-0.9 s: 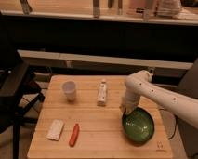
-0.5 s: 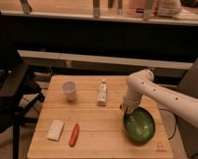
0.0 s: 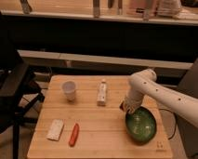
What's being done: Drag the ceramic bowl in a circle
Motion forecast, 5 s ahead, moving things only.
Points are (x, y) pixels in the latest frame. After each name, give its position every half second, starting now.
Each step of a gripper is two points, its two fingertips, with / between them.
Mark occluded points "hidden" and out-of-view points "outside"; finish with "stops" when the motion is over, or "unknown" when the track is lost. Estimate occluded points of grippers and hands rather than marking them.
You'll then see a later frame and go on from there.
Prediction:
green ceramic bowl: (141, 125) (140, 122) (140, 122) (141, 122) (142, 121) (142, 121) (140, 119) (138, 116) (138, 116) (138, 117) (138, 118)
robot's right gripper: (128, 113)/(127, 112) (127, 112)/(126, 111) (126, 112)/(125, 111) (128, 112)/(127, 112) (127, 113)/(126, 112) (130, 113)/(129, 112) (129, 111)/(127, 111) (125, 110)/(124, 110) (125, 110)/(123, 110) (120, 111)/(118, 111) (124, 114)/(123, 114)

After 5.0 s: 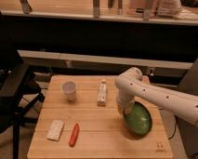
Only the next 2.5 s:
green ceramic bowl: (138, 118) (144, 118) (147, 117) (143, 114) (138, 113) (135, 116)
robot's right gripper: (124, 114)/(123, 114) (128, 113)/(127, 113) (136, 112)/(134, 112) (129, 111)/(127, 110) (124, 111)/(122, 111) (122, 115)/(121, 116)

